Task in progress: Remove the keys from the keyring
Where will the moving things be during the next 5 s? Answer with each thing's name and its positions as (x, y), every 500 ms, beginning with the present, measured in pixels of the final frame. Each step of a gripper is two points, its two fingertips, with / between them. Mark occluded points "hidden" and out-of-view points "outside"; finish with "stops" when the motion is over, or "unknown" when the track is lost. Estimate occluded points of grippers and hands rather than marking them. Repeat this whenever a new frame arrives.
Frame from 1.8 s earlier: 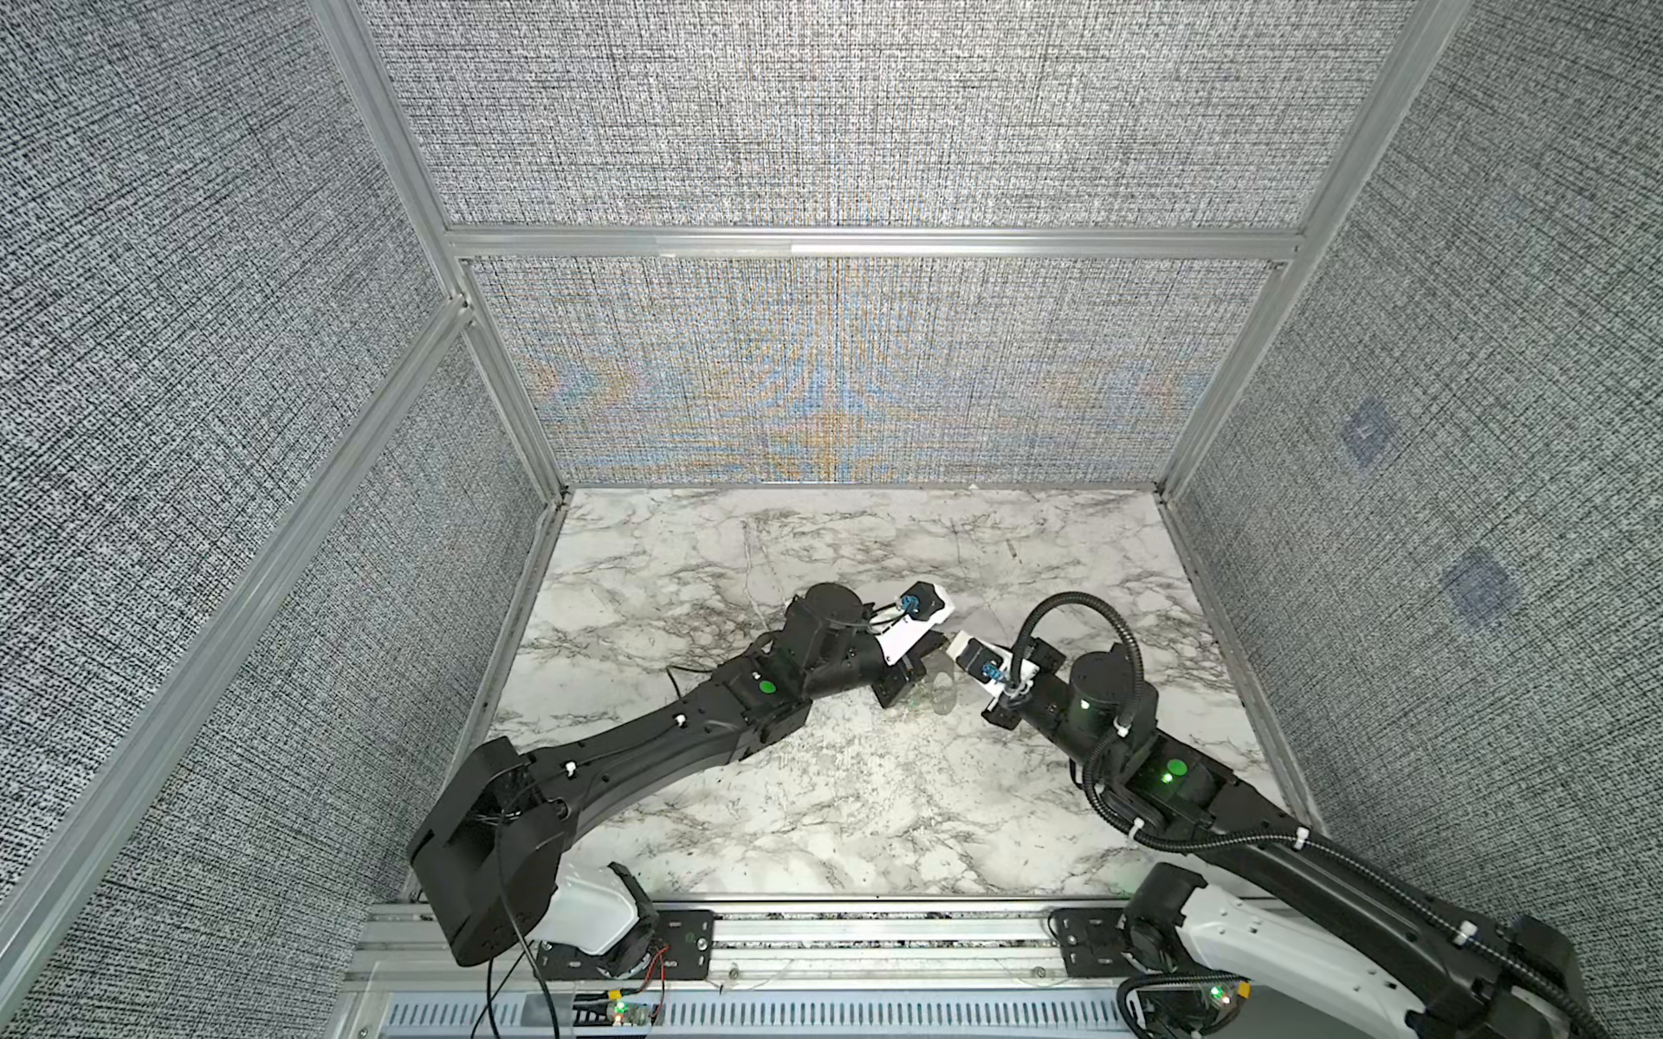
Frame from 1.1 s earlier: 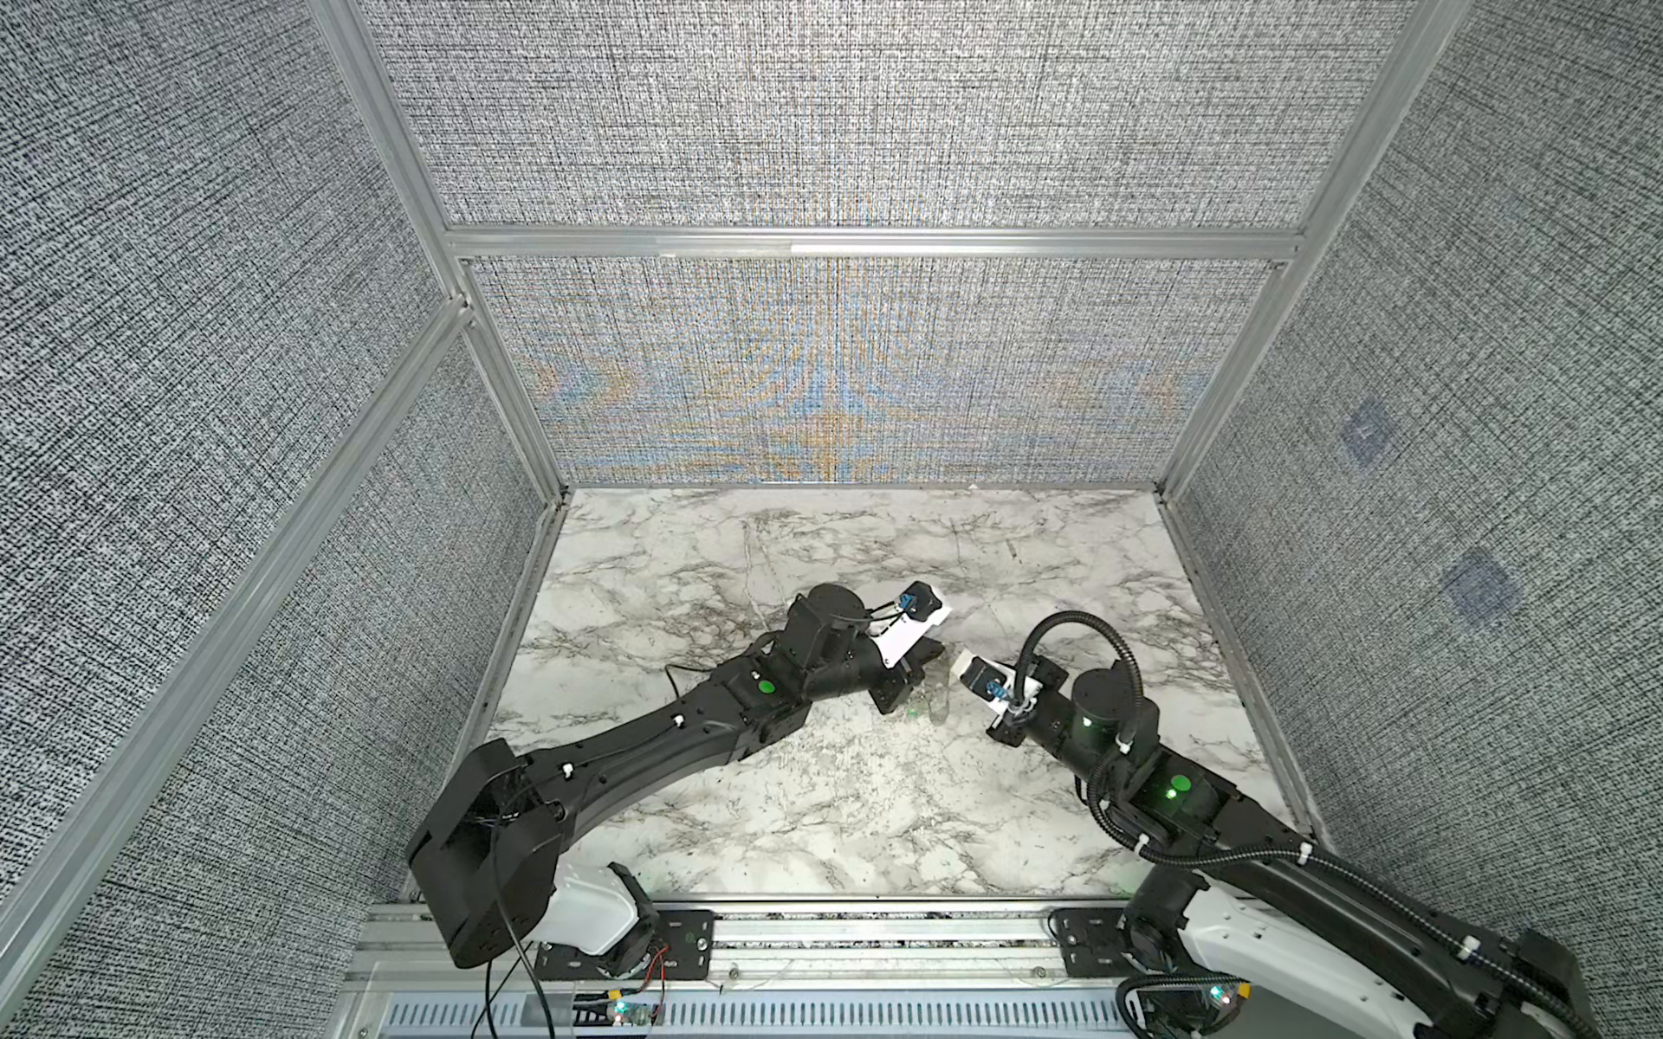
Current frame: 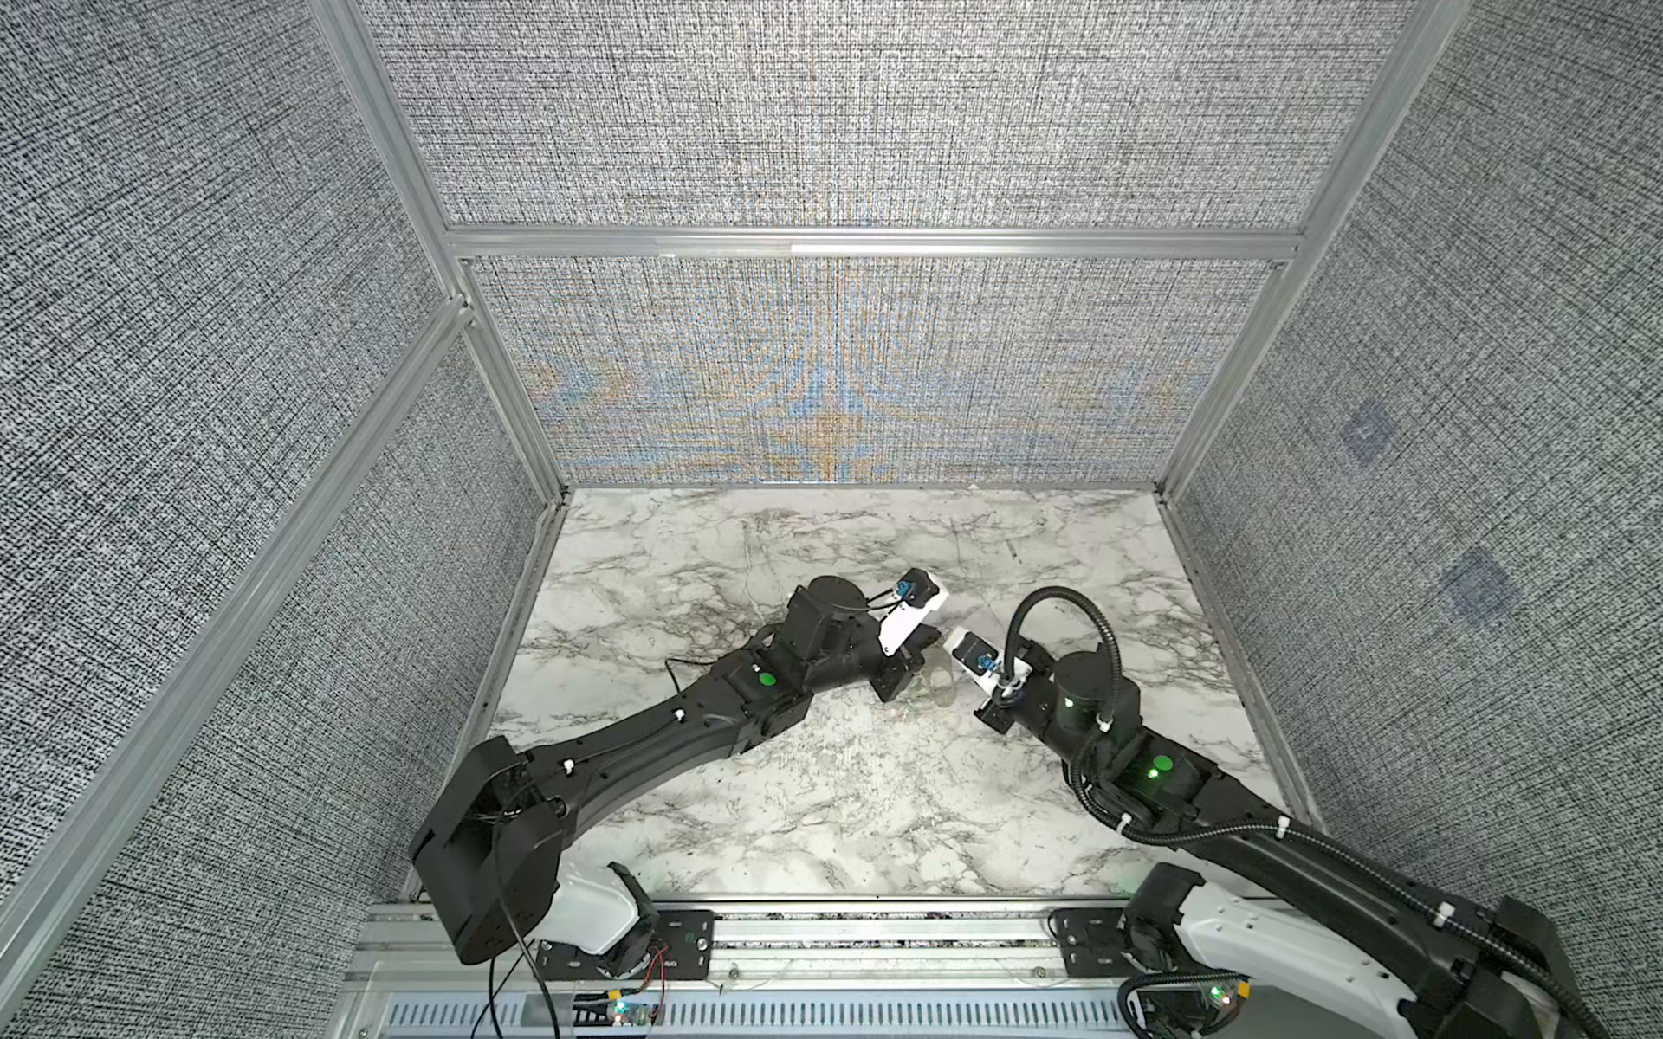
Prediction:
left gripper: (938, 631)/(938, 639) (940, 629)/(940, 637) (944, 623)/(944, 633) (922, 615)/(930, 628) (913, 605)/(929, 626) (924, 603)/(941, 630) (932, 606)/(946, 635) (934, 605)/(947, 632) (943, 611)/(948, 633) stops

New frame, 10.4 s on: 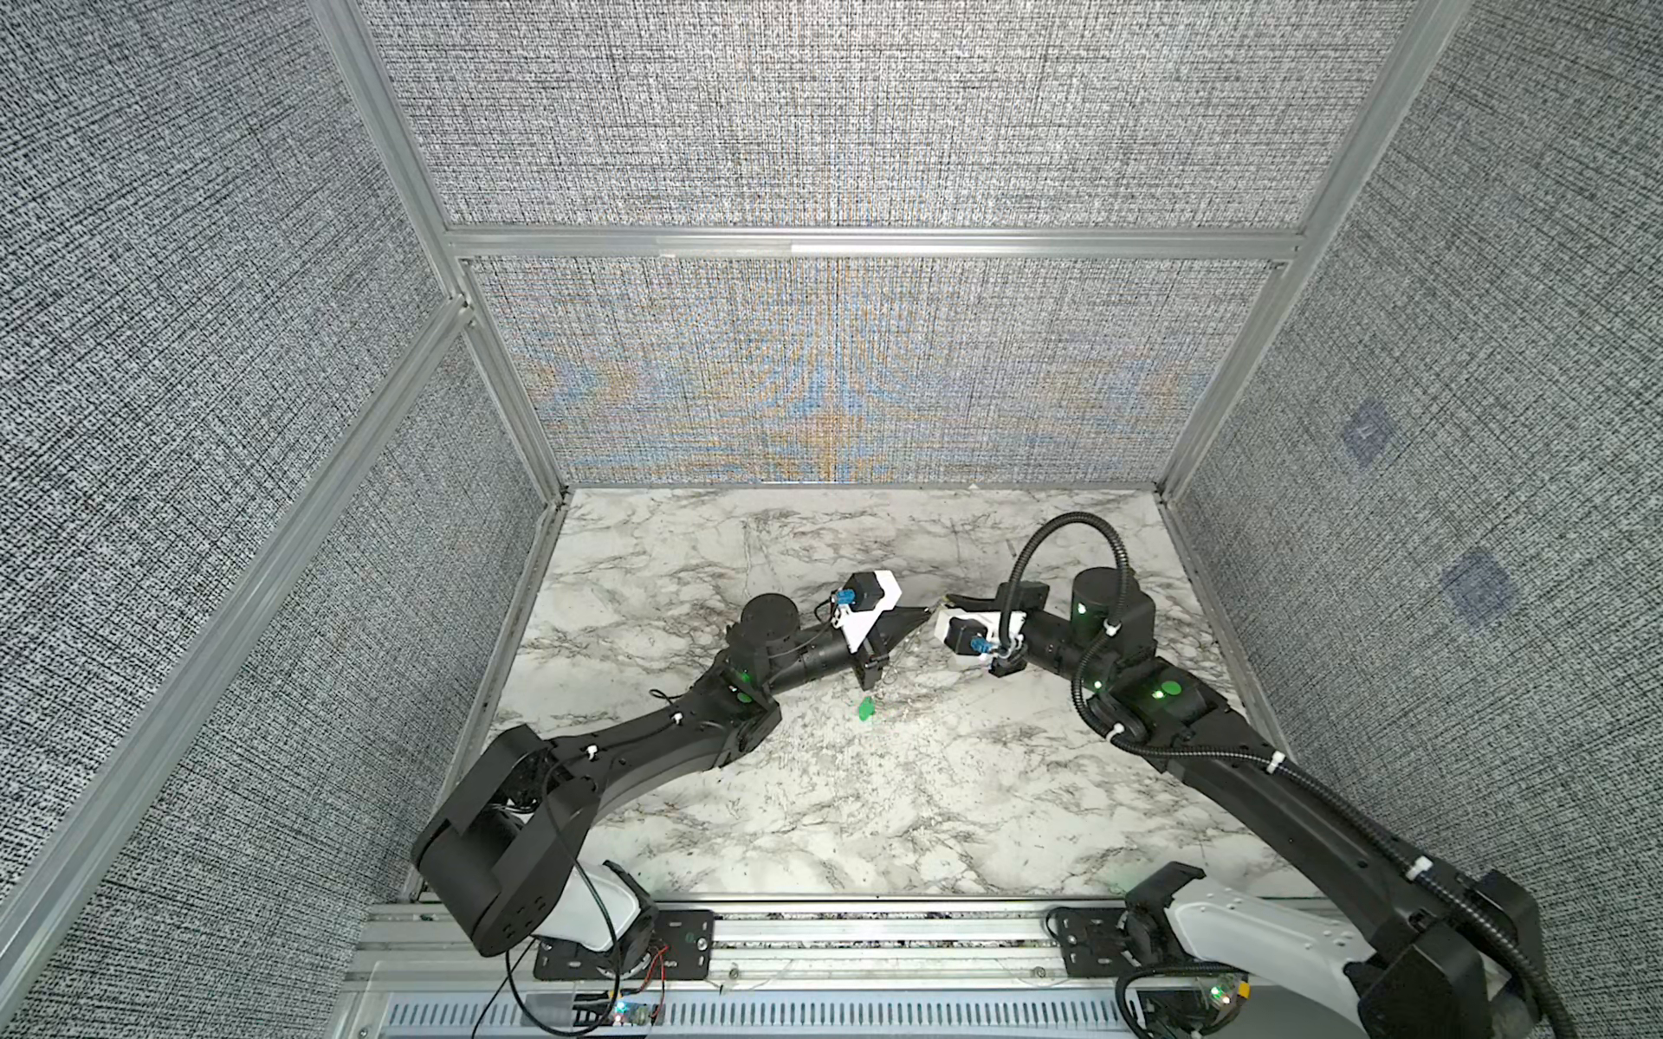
flat metal keyring plate: (891, 649) (891, 644) (891, 642) (876, 644) (839, 675) (842, 673) (861, 661) (864, 657) (864, 653) (861, 654) (875, 645)
left gripper: (930, 608)/(930, 613) (930, 603)/(930, 608) (930, 595)/(930, 603) (904, 600)/(904, 605) (868, 621)/(870, 626) (873, 629)/(878, 634) (893, 605)/(904, 610) (876, 600)/(892, 604) (832, 617)/(848, 620) (808, 659)/(823, 663) (818, 674)/(831, 683)
right gripper: (946, 597)/(941, 610) (941, 605)/(938, 616) (928, 605)/(928, 616) (969, 629)/(967, 636) (1000, 657)/(995, 665) (1006, 639)/(1000, 647) (1012, 623)/(1004, 632) (988, 616)/(977, 625) (927, 613)/(914, 619) (885, 613)/(874, 615) (888, 607)/(877, 605)

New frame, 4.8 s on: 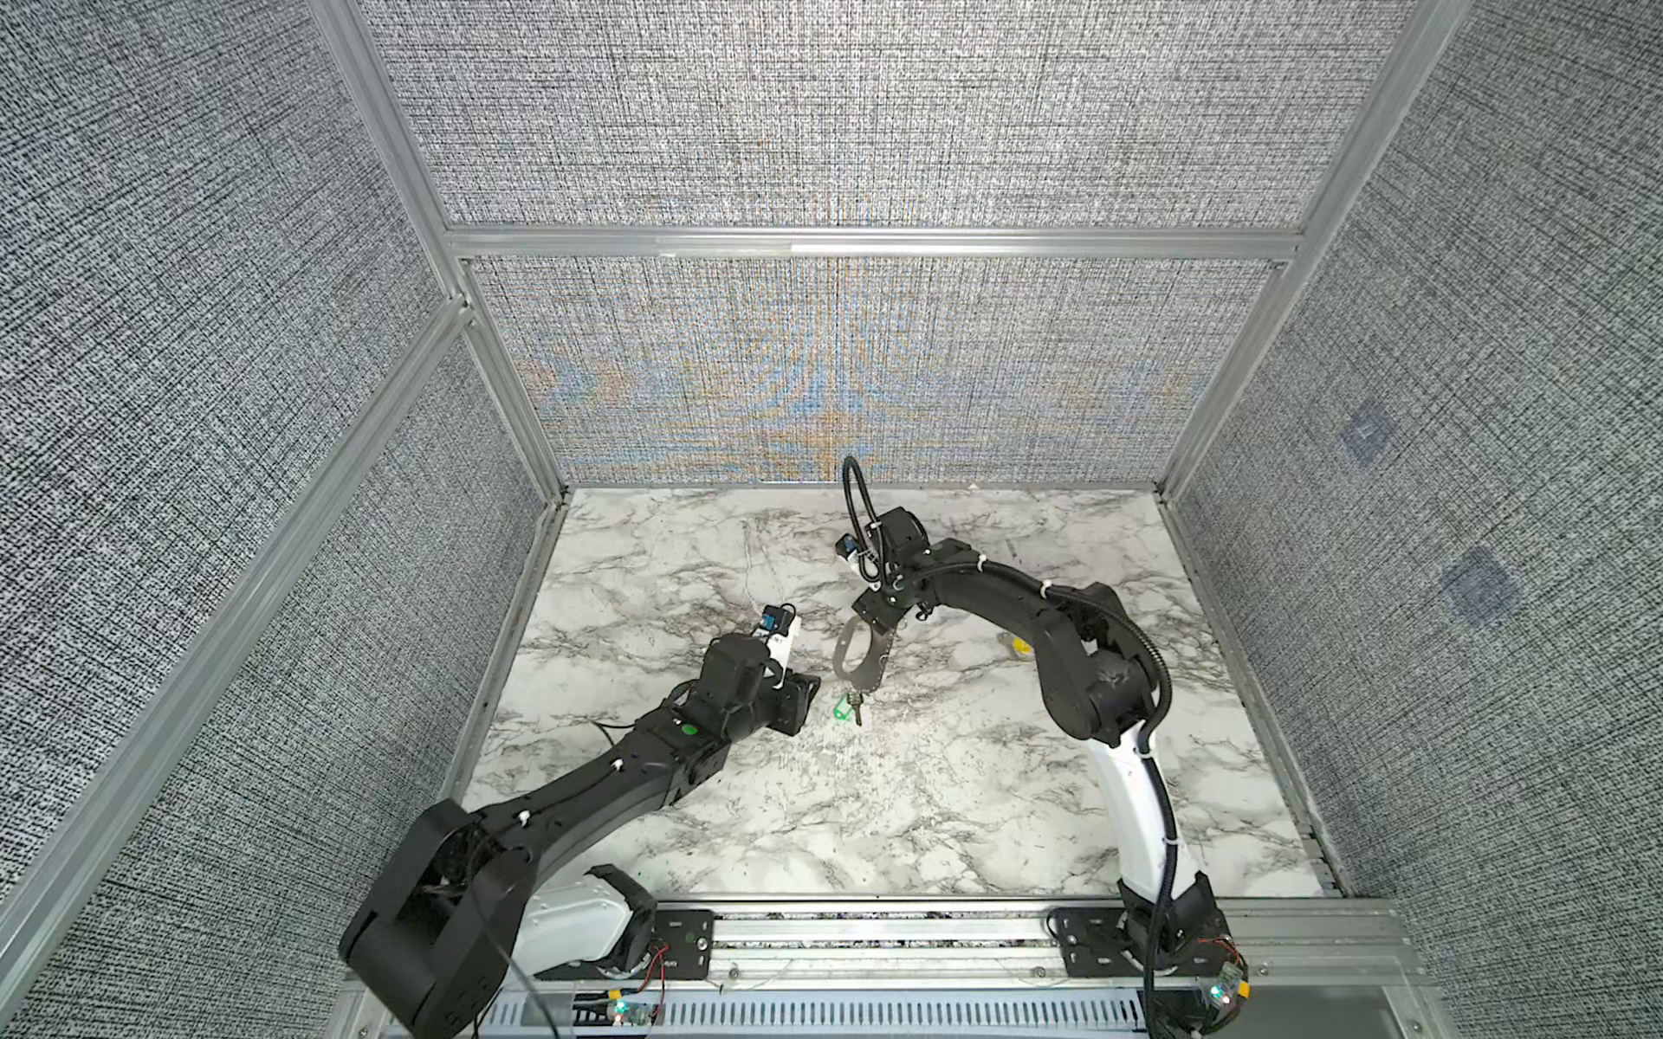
flat metal keyring plate: (860, 655) (897, 631) (897, 633) (895, 635) hidden hidden hidden hidden (894, 694) stops
green-capped key: (842, 712) (847, 670) (847, 670) (847, 670) (847, 670) (847, 670) (847, 670) (878, 668) (909, 665) hidden hidden
left gripper: (808, 675)/(821, 683) (834, 673)/(844, 683) (808, 658)/(820, 663) (798, 649)/(811, 651) (798, 650)/(811, 652) (804, 649)/(816, 653) (808, 644)/(819, 649) (820, 635)/(831, 643) (831, 626)/(844, 636) (860, 628)/(870, 646) (878, 629)/(886, 651)
right gripper: (868, 608)/(857, 608) (917, 605)/(907, 600) (893, 620)/(881, 613) (873, 638)/(860, 631) (865, 650)/(852, 642) (867, 652)/(854, 644) (868, 652)/(857, 647) (885, 642)/(878, 643) (902, 631)/(899, 639) stops

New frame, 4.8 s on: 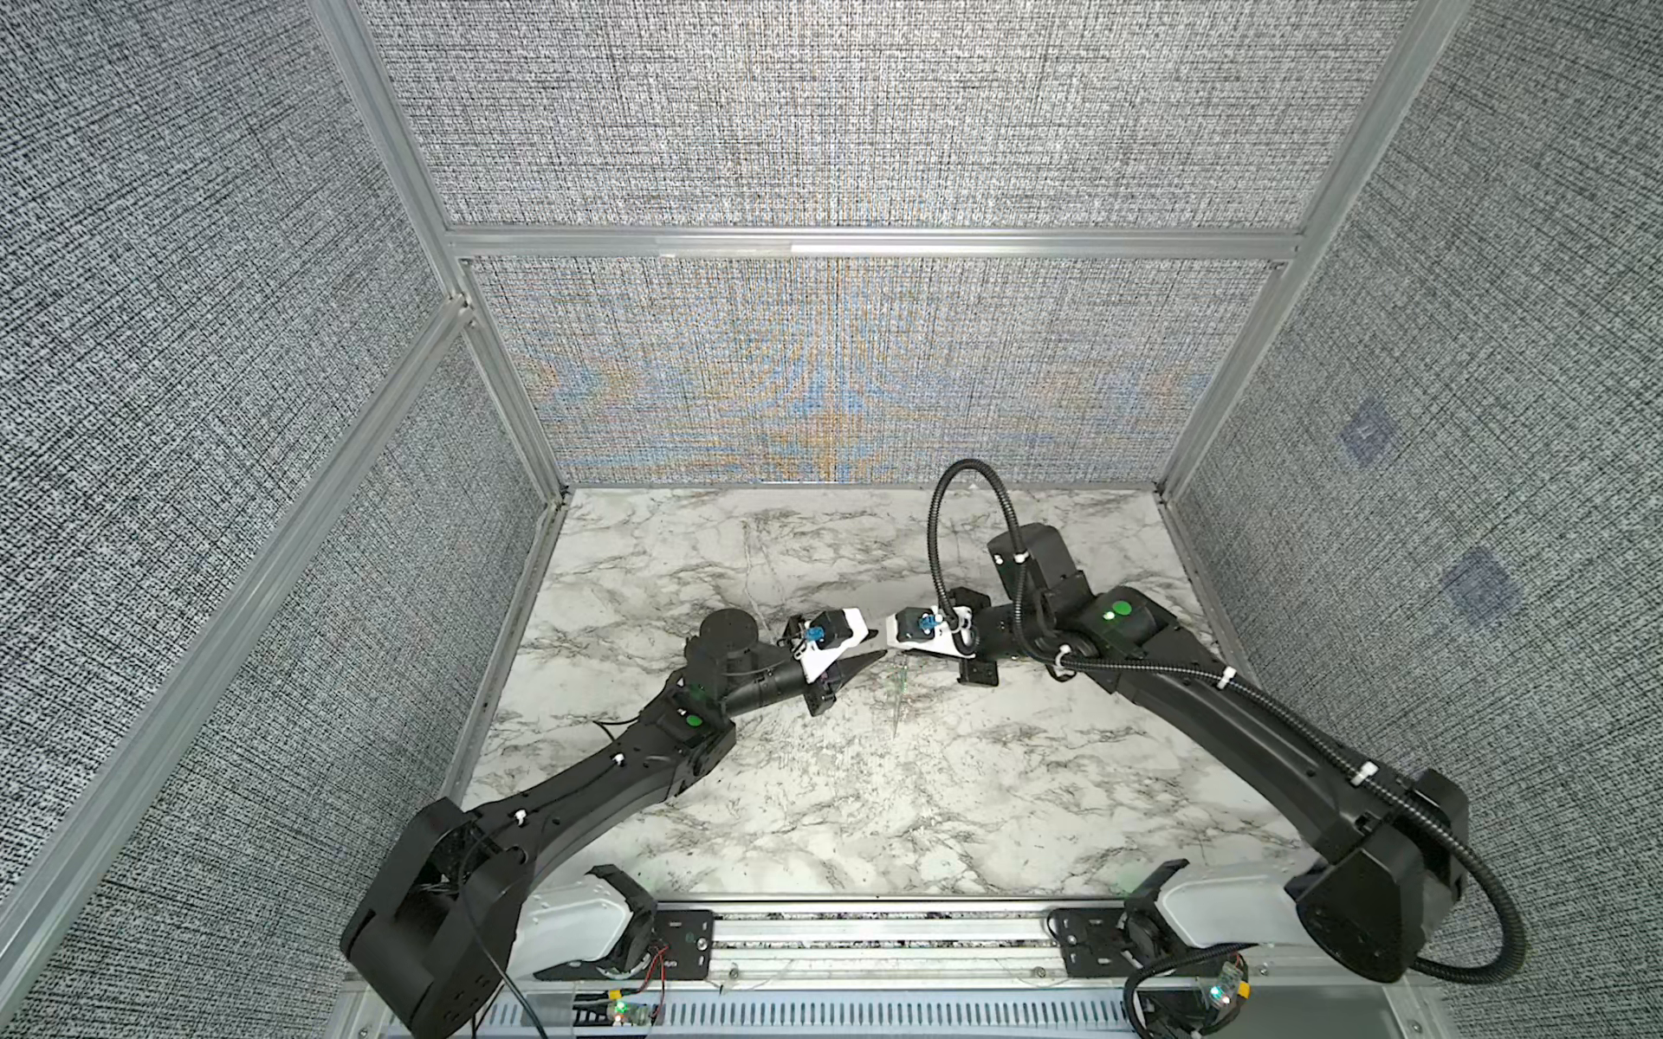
flat metal keyring plate: (883, 686) (897, 699) (889, 681) (886, 681) (897, 696) (908, 701) (909, 707) (907, 700) (902, 699) (904, 712) (909, 743)
green-capped key: hidden (902, 683) (891, 683) (883, 681) (902, 688) (908, 691) (909, 692) (909, 693) (906, 696) (902, 707) (904, 727)
left gripper: (878, 629)/(886, 652) (878, 629)/(886, 649) (894, 639)/(899, 655) (899, 642)/(904, 652) (900, 647)/(904, 656) (907, 658)/(909, 664) (907, 655)/(910, 668) (894, 637)/(905, 670) (898, 641)/(906, 671) (894, 662)/(902, 686) (883, 675)/(899, 701)
right gripper: (891, 642)/(891, 649) (902, 644)/(902, 652) (899, 642)/(899, 649) (899, 642)/(899, 649) (912, 645)/(912, 654) (928, 654)/(928, 663) (924, 664)/(924, 671) (923, 660)/(923, 668) (923, 665)/(923, 672) (925, 675)/(925, 683) (922, 699)/(922, 707)

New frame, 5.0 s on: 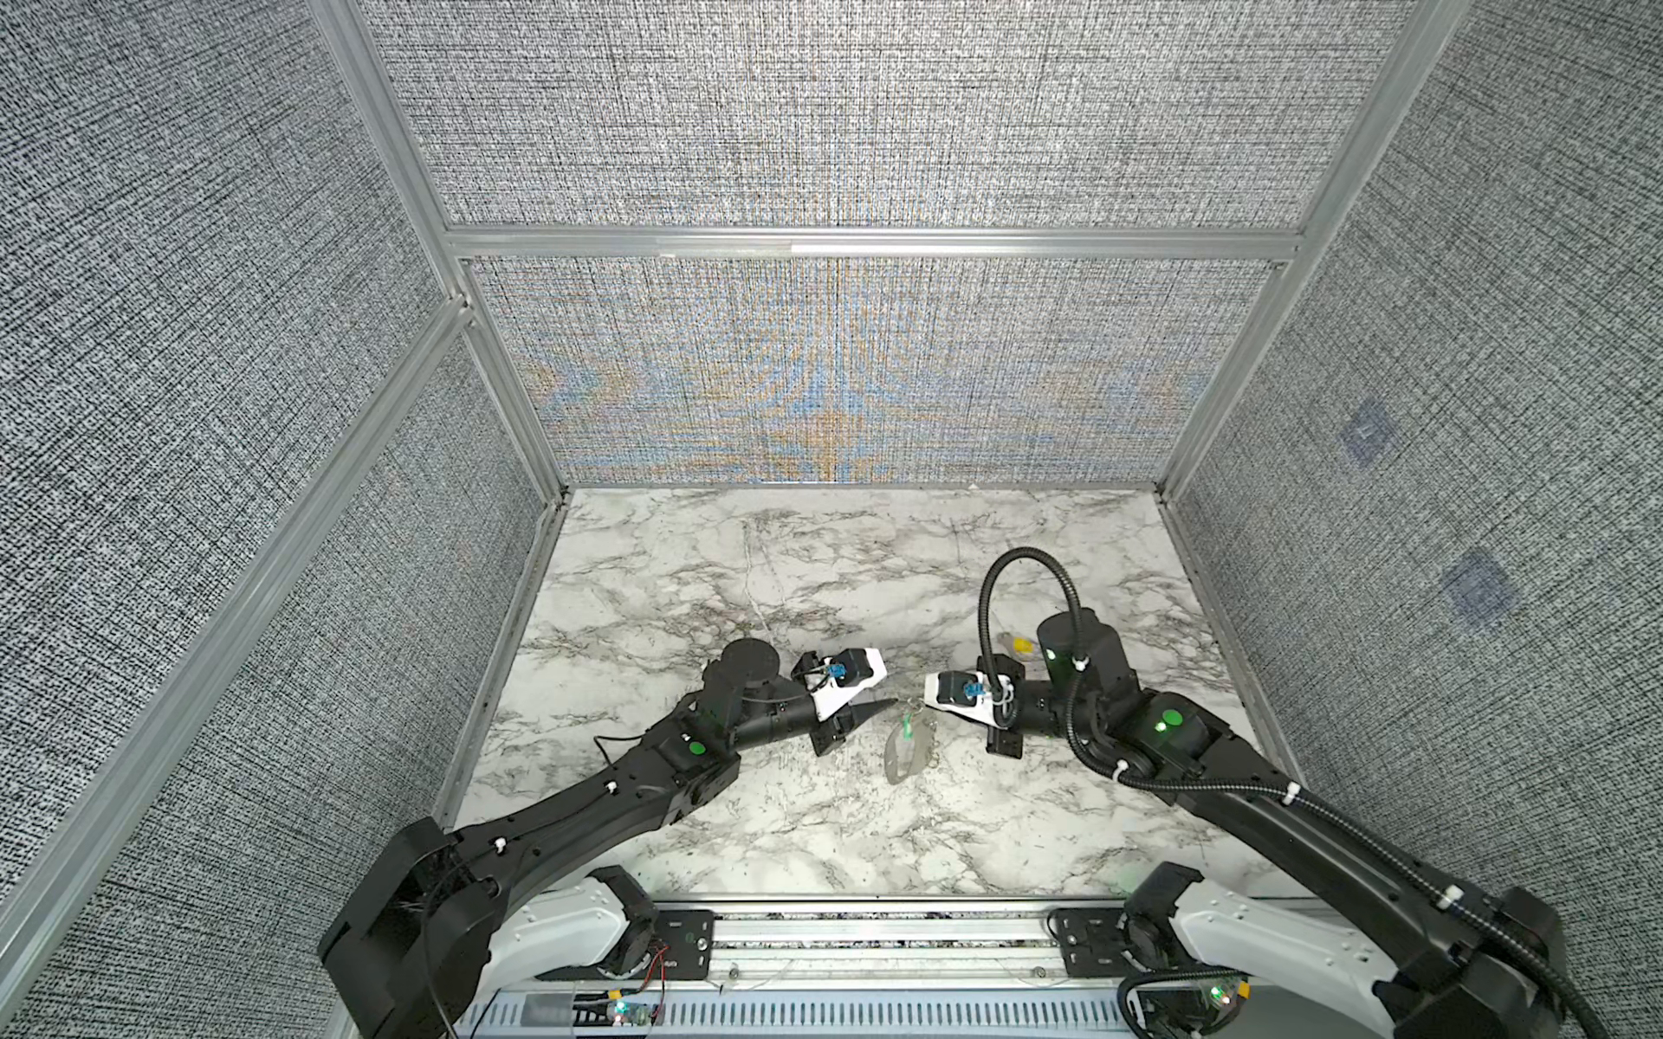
flat metal keyring plate: (909, 743) (914, 738) (912, 737) (909, 724) (906, 706) (894, 701) (893, 702) (892, 708) (893, 722) (900, 732) (907, 735)

